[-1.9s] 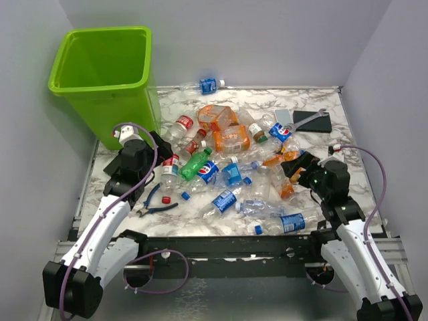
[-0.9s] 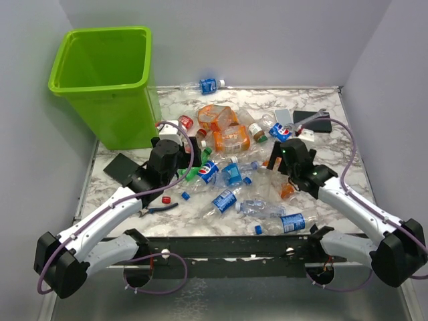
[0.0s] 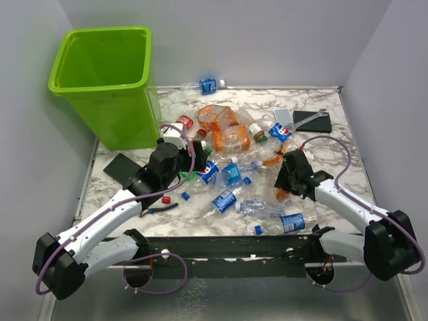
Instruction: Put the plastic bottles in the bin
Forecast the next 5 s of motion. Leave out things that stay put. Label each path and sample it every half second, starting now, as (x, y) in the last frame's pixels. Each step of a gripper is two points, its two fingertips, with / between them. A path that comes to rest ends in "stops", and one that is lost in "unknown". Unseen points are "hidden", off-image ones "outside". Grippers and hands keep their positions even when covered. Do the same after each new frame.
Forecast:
crushed clear bottle with orange label: (278, 178) (283, 152) (260, 146) (255, 148) (253, 148) (249, 147) (246, 146) (187, 81) (149, 56) (128, 58) hidden
robot's left gripper: (184, 151)/(207, 154) (185, 149)/(208, 150) (210, 128)/(227, 132) (234, 120)/(246, 130) (246, 129)/(256, 142) (246, 126)/(256, 139) (250, 130)/(253, 132) (196, 62)/(202, 64) (126, 26)/(132, 24) (101, 39)/(112, 34) (106, 31)/(141, 21)
robot's right gripper: (277, 183)/(288, 188) (284, 162)/(289, 164) (265, 159)/(268, 158) (258, 161)/(260, 158) (256, 160)/(257, 157) (252, 160)/(253, 158) (248, 164)/(255, 152) (264, 163)/(274, 150) (260, 169)/(274, 166) (261, 175)/(275, 172) (268, 163)/(286, 160)

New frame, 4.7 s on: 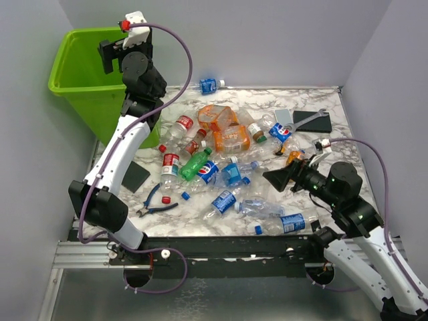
small orange juice bottle: (294, 160) (294, 160) (294, 160) (294, 160) (294, 160) (294, 160) (294, 153) (285, 145) (264, 148) (252, 149) (244, 151)
robot's left gripper: (98, 46)/(126, 37) (133, 29)/(173, 24) (214, 119)/(237, 132) (197, 148)/(220, 154) (205, 150)/(226, 158) (205, 150)/(226, 158) (205, 150)/(226, 158) (208, 145)/(229, 151) (243, 123)/(255, 134) (250, 136)/(259, 150) (252, 140)/(258, 149)
robot's right gripper: (264, 173)/(280, 169) (269, 160)/(288, 159) (276, 156)/(299, 161) (288, 153)/(308, 164) (289, 168)/(304, 177) (285, 172)/(298, 180) (285, 175)/(293, 180) (276, 147)/(283, 147) (253, 170)/(254, 164) (250, 169)/(251, 162) (244, 173)/(245, 166)

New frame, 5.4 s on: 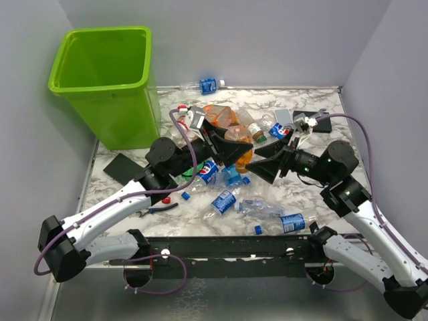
small orange juice bottle: (239, 148) (165, 66) (107, 39) (126, 62) hidden hidden hidden hidden hidden hidden hidden
robot's left gripper: (244, 134)/(252, 143) (153, 57)/(176, 56) (86, 33)/(102, 21) (99, 45)/(119, 30) (156, 41)/(187, 34) (202, 137)/(225, 146) (193, 153)/(215, 159) (190, 149)/(212, 154) stops
robot's right gripper: (247, 165)/(254, 151) (261, 166)/(274, 160) (261, 182)/(272, 181) (261, 184)/(275, 182) (271, 167)/(290, 168) (275, 165)/(296, 173) (294, 153)/(311, 167) (287, 133)/(304, 144) (277, 135)/(292, 144) (273, 140)/(287, 149) (276, 151)/(288, 158)

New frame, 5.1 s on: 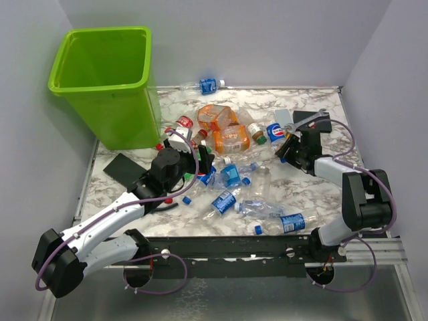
Pepsi bottle with blue cap: (276, 134) (274, 127) (264, 119) (245, 129) (229, 124) (197, 93) (164, 61) (142, 40) hidden hidden hidden
robot's left gripper: (191, 150)/(213, 155) (191, 151)/(214, 155) (193, 142)/(213, 144) (221, 122)/(232, 131) (240, 123)/(246, 133) (241, 125)/(245, 132) (197, 71)/(213, 77) (116, 31)/(134, 26) (95, 28)/(113, 21) (101, 54)/(117, 47) (102, 45)/(131, 33)
robot's right gripper: (277, 153)/(287, 160) (281, 152)/(286, 155) (271, 148)/(275, 147) (266, 163)/(267, 159) (258, 171)/(259, 166) (256, 174)/(260, 160) (269, 161)/(281, 147) (270, 166)/(283, 166) (267, 172)/(280, 175) (268, 175)/(283, 173) (269, 172)/(285, 170)

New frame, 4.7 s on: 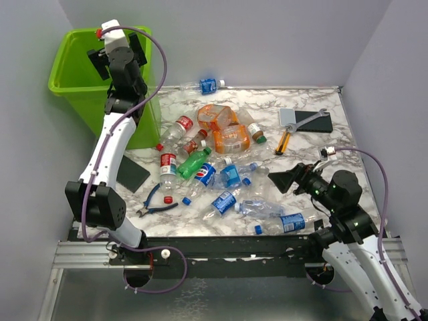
clear jar with silver lid: (259, 183) (259, 183) (259, 183) (260, 184) (263, 170) (267, 152) (258, 156) stops
robot's left gripper: (100, 57)/(126, 46) (137, 46)/(170, 41) (201, 148)/(220, 155) (201, 148)/(219, 155) (202, 147)/(220, 153) (223, 121)/(236, 130) (249, 136)/(257, 151) (256, 138)/(263, 150) (257, 140)/(264, 151) (260, 136)/(267, 147) (260, 138)/(268, 150)
robot's right gripper: (269, 174)/(285, 171) (265, 171)/(282, 171) (257, 184)/(274, 191) (253, 185)/(268, 192) (258, 173)/(269, 175) (260, 163)/(268, 153) (250, 169)/(258, 158) stops

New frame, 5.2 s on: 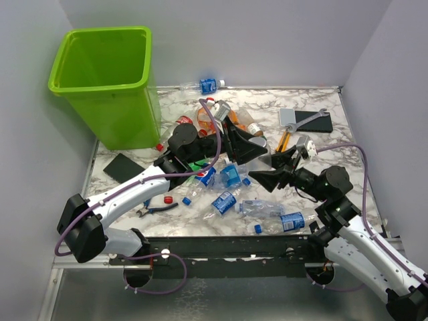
clear jar with silver lid: (258, 156) (258, 156) (256, 152) (241, 140) (207, 96) hidden hidden hidden hidden hidden hidden
robot's left gripper: (260, 140)/(267, 148) (260, 139)/(267, 148) (255, 135)/(263, 144) (242, 125)/(254, 135) (199, 77)/(220, 85) (111, 35)/(135, 28) (96, 34)/(115, 24) (103, 44)/(119, 33) (102, 40)/(125, 26) (129, 37)/(159, 25) (183, 85)/(209, 87)
robot's right gripper: (250, 170)/(258, 157) (249, 171)/(259, 156) (252, 165)/(263, 154) (258, 155)/(274, 149) (270, 149)/(289, 146) (271, 150)/(289, 149) (272, 153)/(290, 151) (277, 150)/(295, 148) (283, 146)/(299, 142) (285, 144)/(300, 139) (281, 144)/(297, 136)

